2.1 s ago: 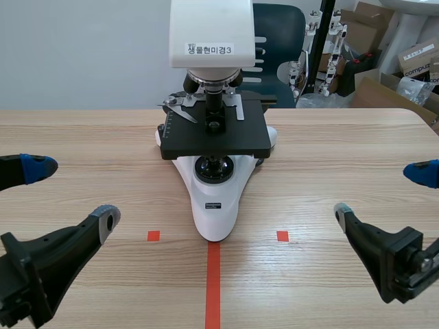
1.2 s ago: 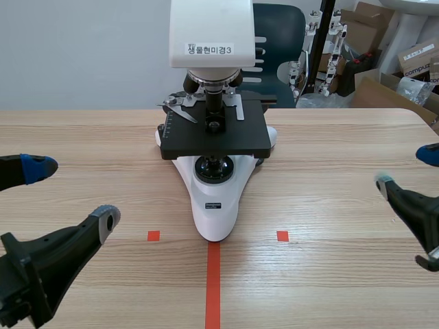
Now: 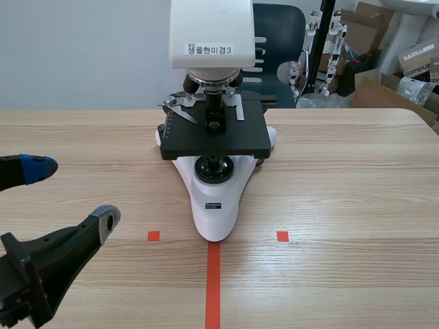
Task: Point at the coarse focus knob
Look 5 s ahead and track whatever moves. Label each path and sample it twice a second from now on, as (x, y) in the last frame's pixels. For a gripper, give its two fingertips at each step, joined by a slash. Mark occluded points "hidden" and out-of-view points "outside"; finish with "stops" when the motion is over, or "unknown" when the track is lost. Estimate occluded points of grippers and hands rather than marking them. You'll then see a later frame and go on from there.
robot's right gripper: outside (376, 21)/(376, 21) (329, 53)/(329, 52) (293, 69)/(293, 69) (276, 73)/(276, 73) (273, 77)/(273, 76) (279, 76)/(279, 76) stops

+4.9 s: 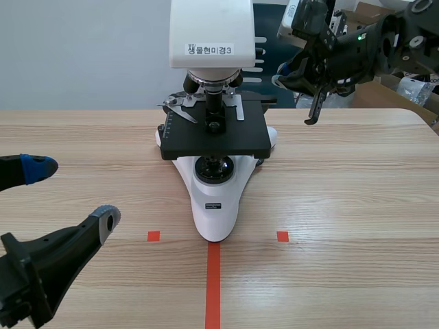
robot's right gripper: (279, 76)/(279, 76) (279, 76)/(279, 76) (279, 76)/(279, 76) (279, 76)/(279, 76) (279, 76)/(279, 76) (281, 73)/(281, 73) (358, 39)/outside outside outside (397, 156)/outside (327, 137)/(395, 120)

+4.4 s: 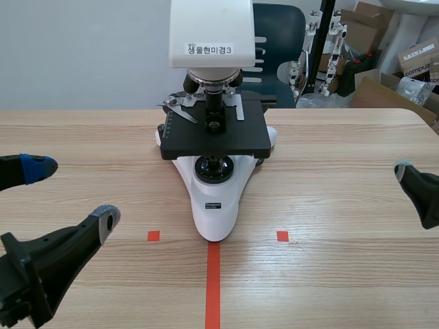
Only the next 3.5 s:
robot's right gripper: (407, 163)/outside (353, 125)/(426, 109) (289, 155)/(352, 126) (297, 136)/(364, 107) (297, 132)/(365, 102) (300, 142)/(367, 113) (312, 170)/(376, 143) (312, 170)/(376, 143)

